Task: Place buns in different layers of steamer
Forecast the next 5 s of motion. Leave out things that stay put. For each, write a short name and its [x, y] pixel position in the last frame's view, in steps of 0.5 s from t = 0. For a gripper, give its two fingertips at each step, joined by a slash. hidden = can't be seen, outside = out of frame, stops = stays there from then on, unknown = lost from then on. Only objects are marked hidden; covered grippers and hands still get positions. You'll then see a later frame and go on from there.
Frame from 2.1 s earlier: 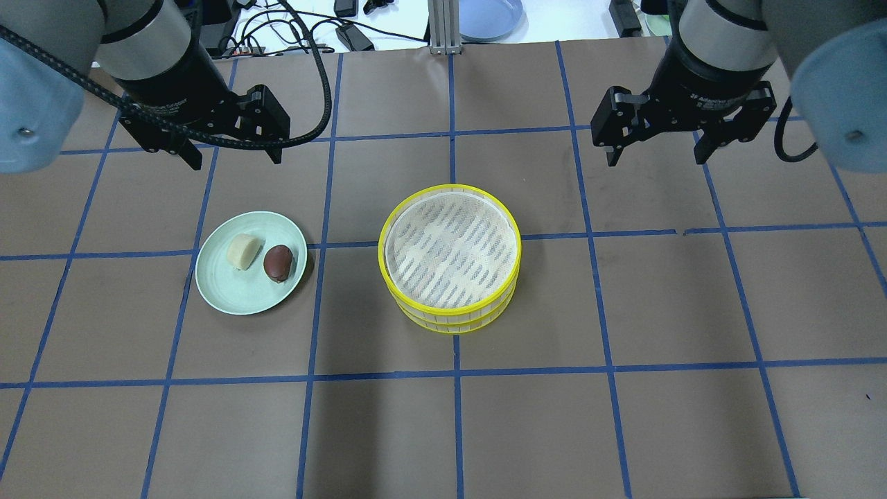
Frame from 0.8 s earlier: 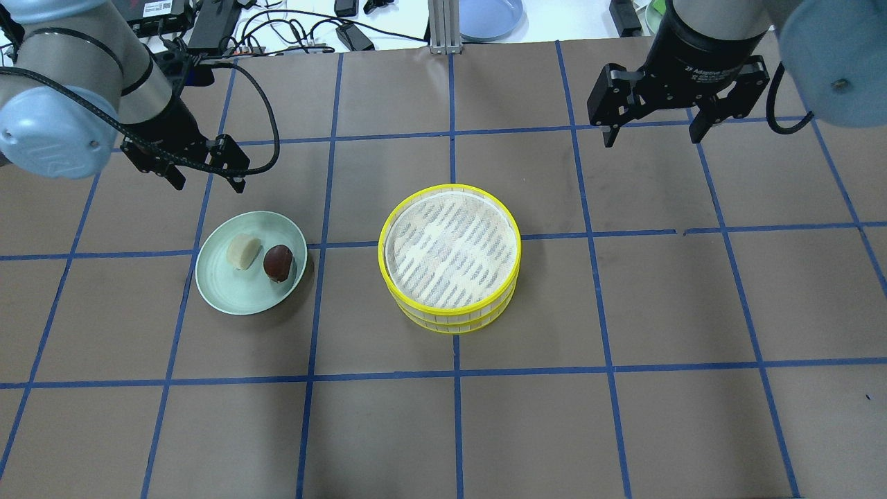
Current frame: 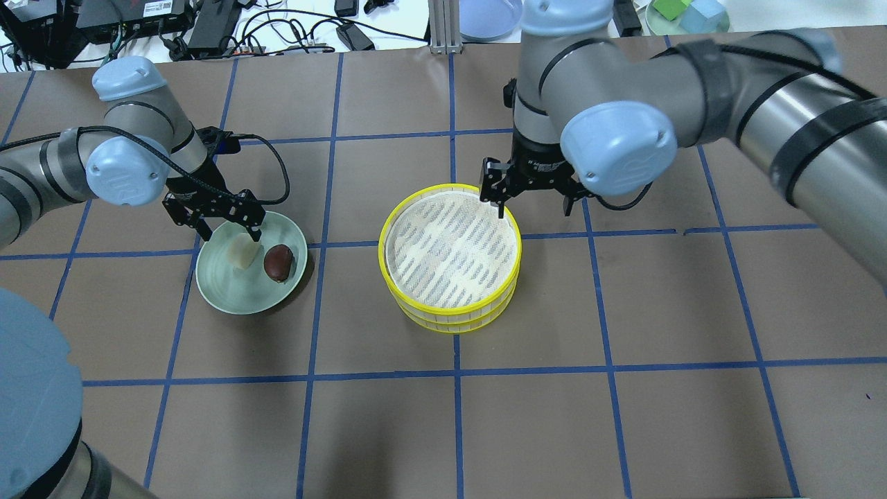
white bun: [244, 251] [243, 246] [241, 242] [240, 238] [253, 207] [326, 202] [415, 245] [444, 279] [438, 300] stops
yellow-rimmed steamer layer: [450, 252] [454, 245] [458, 238] [461, 231] [541, 209] [672, 209] [719, 219] [721, 222] [721, 222] [693, 216] [613, 215]
robot's left gripper: [211, 238]/[257, 239] [216, 251]/[260, 250] [226, 255]/[253, 255] [234, 241]/[240, 242] [234, 196]/[239, 196] [333, 196]/[338, 196] [414, 241]/[419, 240] [434, 281]/[452, 280] [417, 283]/[471, 278] [394, 258]/[448, 255] [295, 218]/[346, 221]
robot's right gripper: [505, 212]/[565, 210] [496, 246]/[545, 243] [518, 247]/[528, 246] [532, 227]/[537, 226] [616, 191]/[622, 190] [769, 185]/[776, 184] [804, 191]/[810, 190] [806, 193]/[812, 191] [806, 193]/[812, 191] [798, 193]/[804, 191] [688, 187]/[693, 186]

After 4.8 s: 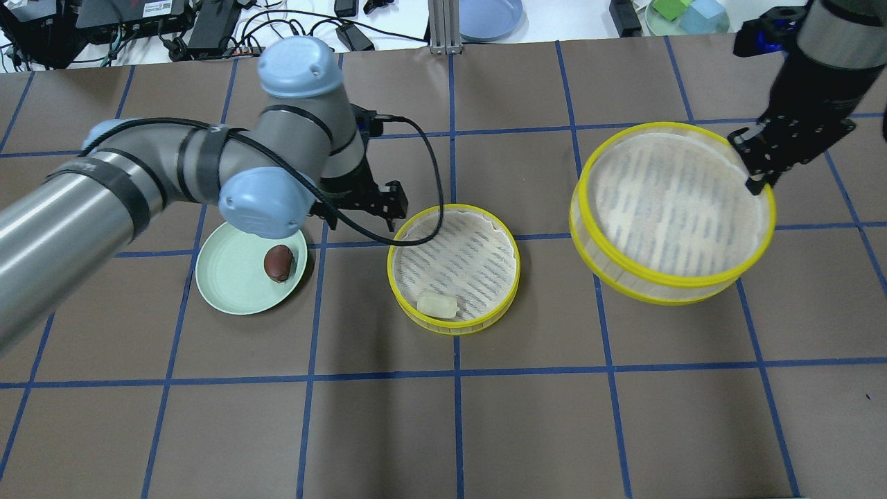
brown bun: [279, 262] [279, 262] [279, 262] [278, 262] [277, 263] [275, 263] [274, 259] [270, 243] [288, 221] [350, 212] [420, 222]
yellow-rimmed steamer layer: [672, 212] [527, 224] [450, 256] [453, 253] stops
robot's left gripper: [336, 226]/[389, 228] [261, 232]/[311, 236] [246, 254]/[295, 258] [251, 261]/[298, 265] [251, 258]/[295, 261] [259, 265]/[289, 267] [277, 266]/[283, 267] [268, 246]/[273, 246] [267, 213]/[273, 213] [331, 202]/[337, 201] [417, 220]/[422, 218]
robot's right gripper: [750, 188]/[755, 187] [596, 202]/[601, 201] [521, 237]/[526, 236] [512, 236]/[517, 235] [518, 230]/[522, 229] [527, 233]/[531, 232] [526, 236]/[531, 235] [514, 234]/[544, 228] [509, 180]/[572, 172] [549, 149]/[625, 144] [604, 147]/[681, 136]

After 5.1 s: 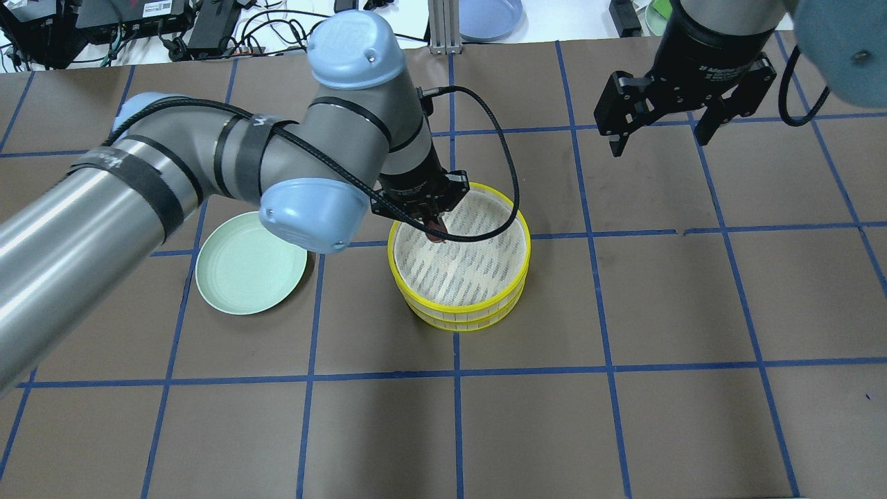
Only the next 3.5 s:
brown bun: [434, 226] [457, 238] [460, 248] [475, 247] stops
robot's left gripper: [429, 224]/[435, 222] [460, 238]/[468, 236] [440, 242]/[492, 229] [417, 221]/[473, 210] [335, 180]/[393, 172] [243, 158]/[312, 152] [218, 150]/[291, 144] [206, 153]/[279, 147]
robot's right gripper: [615, 149]/[692, 139] [630, 153]/[708, 145] [640, 131]/[717, 125] [615, 138]/[692, 131] [603, 142]/[679, 134] stops

